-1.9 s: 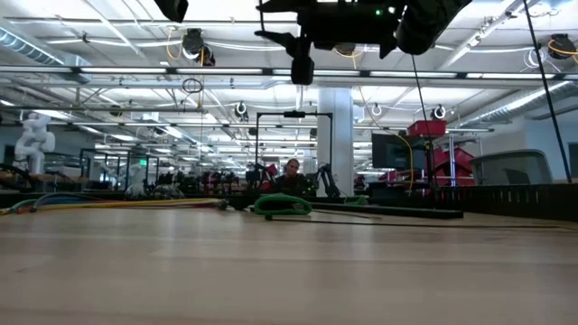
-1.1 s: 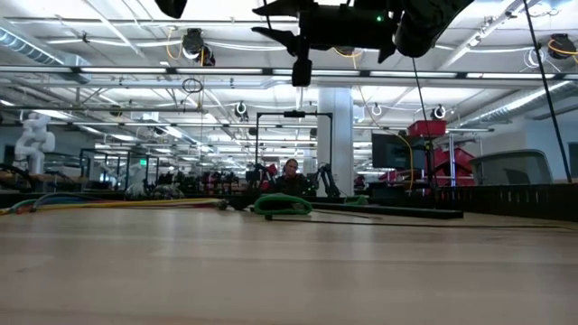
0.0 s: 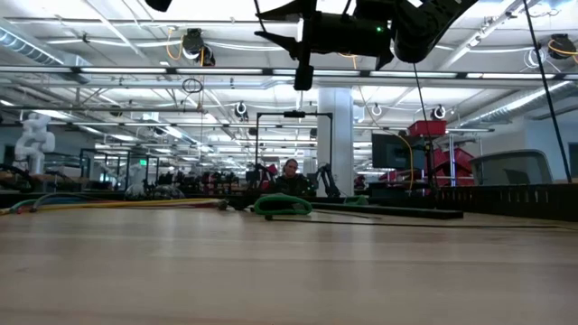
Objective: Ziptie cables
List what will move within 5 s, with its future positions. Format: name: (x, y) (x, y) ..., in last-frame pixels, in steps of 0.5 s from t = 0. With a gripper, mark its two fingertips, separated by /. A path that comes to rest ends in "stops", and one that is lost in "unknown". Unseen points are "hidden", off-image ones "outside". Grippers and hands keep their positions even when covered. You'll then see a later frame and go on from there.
black zip tie: (256, 5) (256, 4) (256, 4) (257, 19) (286, 79) (329, 65) (336, 63) (266, 87) (256, 46) (252, 36) (255, 39)
robot's left gripper: outside outside outside outside outside (271, 24)/outside (249, 41)/(255, 16) (239, 31)/(240, 10) (245, 56)/(242, 39) (246, 63)/(244, 42) (248, 74)/(243, 61)
robot's right gripper: (257, 19)/(255, 31) (256, 25)/(256, 25) (256, 23)/(256, 23) (256, 22)/(256, 22) (286, 85)/(286, 85) outside outside (259, 18)/(259, 18) outside outside outside

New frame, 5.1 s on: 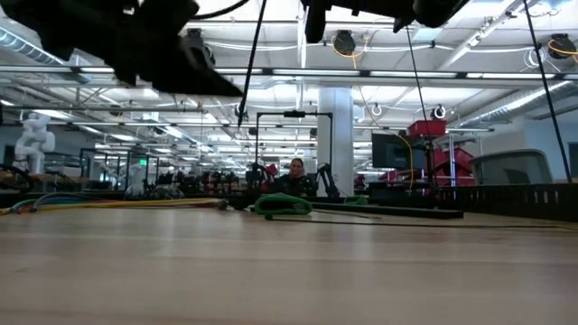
black zip tie: (256, 40) (264, 18) (266, 5) (260, 4) (253, 3) (253, 3) (263, 2) (274, 2) hidden hidden (270, 2)
robot's left gripper: (241, 93)/(235, 94) (256, 27)/(248, 51) outside/(242, 1) outside/(242, 6) outside outside outside outside outside outside outside
robot's right gripper: outside (269, 3)/(269, 3) (272, 26)/(272, 26) (269, 11)/(269, 11) (268, 7)/(268, 7) outside (268, 9)/(268, 9) (268, 10)/(268, 10) (267, 3)/(267, 3) (268, 8)/(268, 8) (269, 10)/(269, 10)

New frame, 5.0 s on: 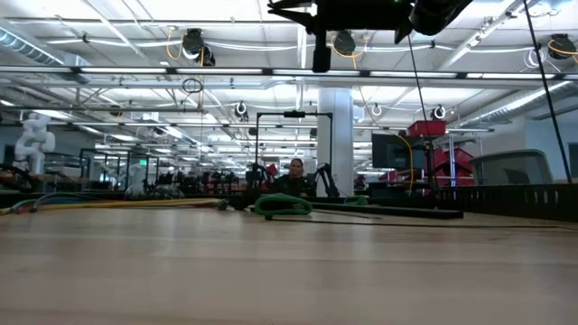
black zip tie: (270, 2) (267, 13) (267, 23) (269, 26) (272, 24) (273, 22) (274, 17) stops
robot's right gripper: (269, 10)/(269, 10) (267, 28)/(267, 28) (269, 35)/(269, 35) (266, 25)/(266, 25) (268, 31)/(268, 31) (270, 30)/(270, 30) (272, 19)/(272, 19) (273, 23)/(273, 23) (272, 19)/(272, 19) stops

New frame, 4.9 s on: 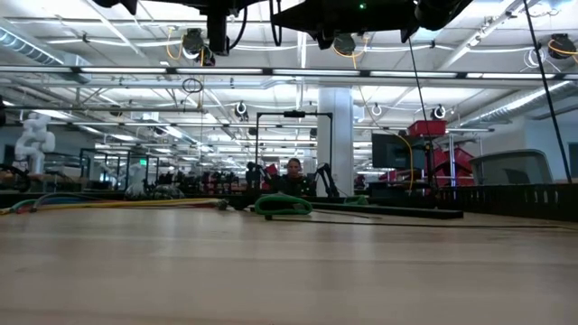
black zip tie: (276, 17) (276, 17) (276, 20) (275, 18) (277, 19) (277, 19) (277, 13) stops
robot's left gripper: outside outside (283, 0)/(283, 0) outside outside outside (250, 7)/outside outside outside outside outside
robot's right gripper: (271, 19)/(271, 19) (271, 19)/(271, 19) (269, 11)/(269, 11) (269, 9)/(269, 9) (269, 9)/(269, 9) (269, 9)/(269, 9) (269, 13)/(269, 13) outside outside outside (266, 2)/(266, 2)

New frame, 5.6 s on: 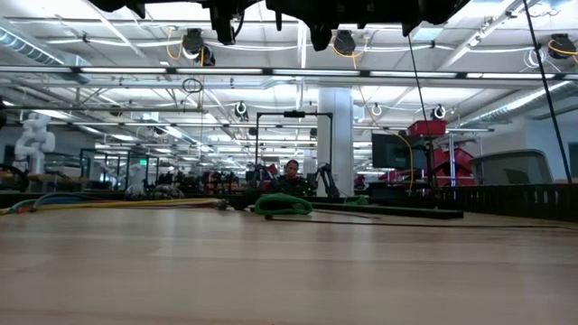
black zip tie: (278, 11) (278, 12) (279, 14) (278, 14) (275, 14) (274, 15) (274, 15) (274, 14) (212, 211) (167, 214) (167, 214)
robot's left gripper: outside outside outside outside outside outside outside outside outside (219, 63)/(223, 46) (214, 179)/(226, 171)
robot's right gripper: (267, 4)/(267, 4) (267, 4)/(267, 4) (267, 7)/(267, 7) (269, 27)/(269, 27) (270, 35)/(270, 35) (272, 44)/(272, 44) (275, 51)/(275, 51) (272, 43)/(272, 45) (302, 95)/(305, 108) (391, 138)/(393, 151) (435, 152)/(433, 159)

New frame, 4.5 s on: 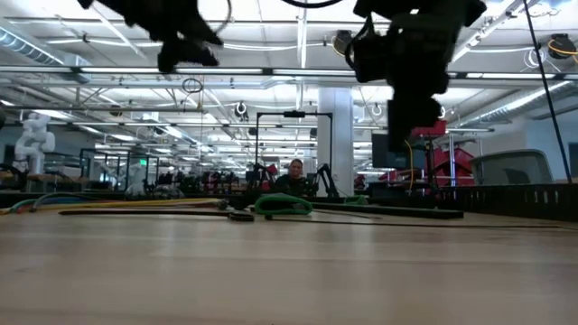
green looped cable: (283, 205) (283, 205) (283, 205) (282, 205) (282, 205) (285, 205) (298, 205) (303, 205) stops
robot's left gripper: (219, 63)/(223, 46) (214, 179)/(226, 171) (240, 145)/(231, 152) (230, 191)/(208, 195) (228, 203)/(207, 206) (227, 206)/(212, 208) (244, 162)/(244, 162) (227, 89)/(226, 89) (242, 182)/(231, 185) (240, 183)/(215, 183) (246, 215)/(221, 217)
robot's right gripper: (391, 138)/(393, 151) (435, 152)/(433, 159) (444, 158)/(436, 162) (424, 151)/(419, 157) (397, 137)/(395, 147) (394, 134)/(395, 146) (387, 128)/(389, 142) (382, 101)/(384, 115) stops

